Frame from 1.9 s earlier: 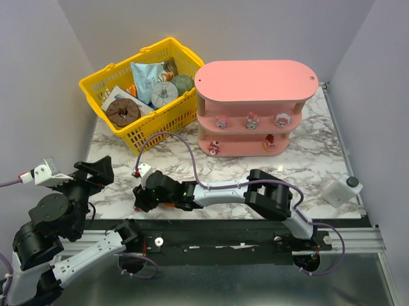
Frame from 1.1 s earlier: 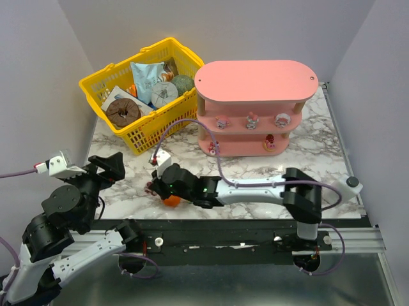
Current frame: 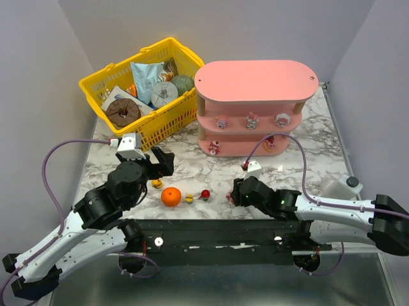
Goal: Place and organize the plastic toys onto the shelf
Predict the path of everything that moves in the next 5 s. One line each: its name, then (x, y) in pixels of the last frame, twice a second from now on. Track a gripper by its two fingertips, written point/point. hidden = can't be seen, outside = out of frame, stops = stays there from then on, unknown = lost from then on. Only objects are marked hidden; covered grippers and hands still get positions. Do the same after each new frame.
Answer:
pink strawberry cake toy: (232, 197) (233, 196) (233, 196) (233, 193) (232, 189) (231, 188) (230, 187) (230, 187) (230, 187) (230, 187) hidden
robot's left gripper: (150, 155)/(173, 154) (147, 155)/(170, 153) (148, 155)/(171, 153) (142, 155)/(166, 154) (139, 156)/(163, 154) stops
robot's right gripper: (231, 194)/(241, 191) (239, 191)/(240, 190) (233, 207)/(233, 207) (239, 199)/(239, 199) (238, 191)/(238, 191) (235, 195)/(235, 195) (230, 194)/(230, 194) (232, 188)/(246, 185) (225, 187)/(239, 182) (226, 181)/(233, 179) (229, 166)/(236, 165)

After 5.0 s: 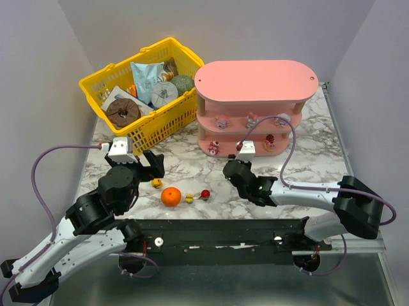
robot's right gripper: (228, 164)/(235, 164) (238, 154)/(245, 156) (244, 149)/(251, 151) (243, 145)/(249, 147) (244, 142)/(250, 145) (245, 140)/(252, 142) (244, 139)/(251, 141) (242, 139)/(248, 142) (239, 141)/(252, 145) (235, 136)/(253, 141) (242, 146)/(259, 151)

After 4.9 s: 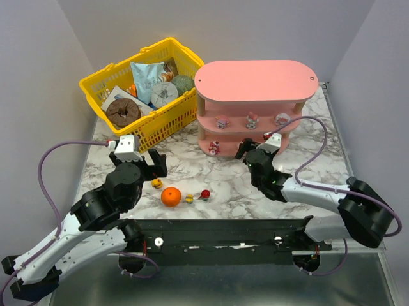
robot's right gripper: (241, 144)/(259, 149) (235, 160)/(253, 160) (209, 193)/(225, 185) (198, 192)/(213, 187) (196, 195)/(210, 191) (201, 195)/(210, 193) (206, 171)/(216, 169) (247, 115)/(258, 115) (257, 89)/(269, 88) (249, 90)/(261, 88) (252, 87)/(264, 86)

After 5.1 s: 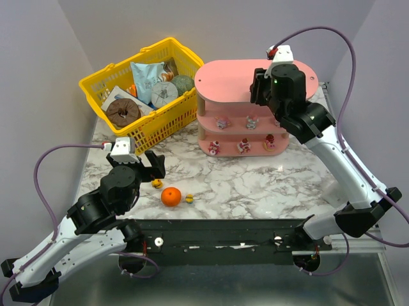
robot's right gripper: (252, 87)/(264, 86) (252, 85)/(263, 85) (249, 86)/(264, 85) (247, 86)/(265, 85) (247, 84)/(270, 83) (257, 103)/(281, 99) (242, 158)/(260, 150) (204, 184)/(223, 180) (186, 191)/(204, 190) (182, 196)/(195, 195) (182, 197)/(193, 196)

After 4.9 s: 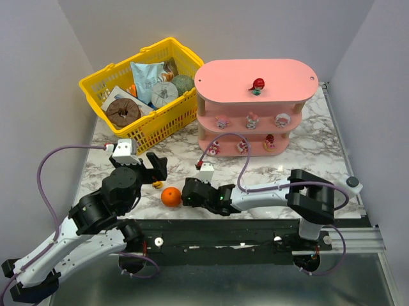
robot's right gripper: (182, 197)/(193, 196) (185, 197)/(193, 197) (206, 179)/(214, 178) (261, 129)/(269, 129) (303, 91)/(313, 93) (292, 79)/(302, 80) (287, 84)/(295, 85) (286, 83)/(296, 84) (283, 83)/(298, 85) (284, 83)/(305, 85) (294, 98)/(303, 100)

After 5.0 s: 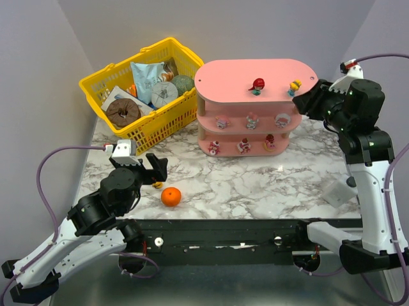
robot's left gripper: (143, 159)/(166, 159) (143, 159)/(166, 159) (143, 159)/(166, 159) (143, 159)/(166, 159) (144, 159)/(167, 159) (144, 165)/(167, 162) (141, 182)/(162, 174) (145, 187)/(160, 179) (147, 181)/(160, 172) (151, 182)/(160, 176) (155, 179)/(163, 174)
robot's right gripper: (294, 98)/(303, 100) (294, 95)/(295, 96) (296, 91)/(296, 91) (295, 87)/(295, 87) (313, 86)/(313, 86) (263, 133)/(273, 128) (258, 145)/(270, 138) (258, 149)/(270, 142) (259, 150)/(271, 143) (261, 150)/(273, 143) (262, 148)/(275, 142)

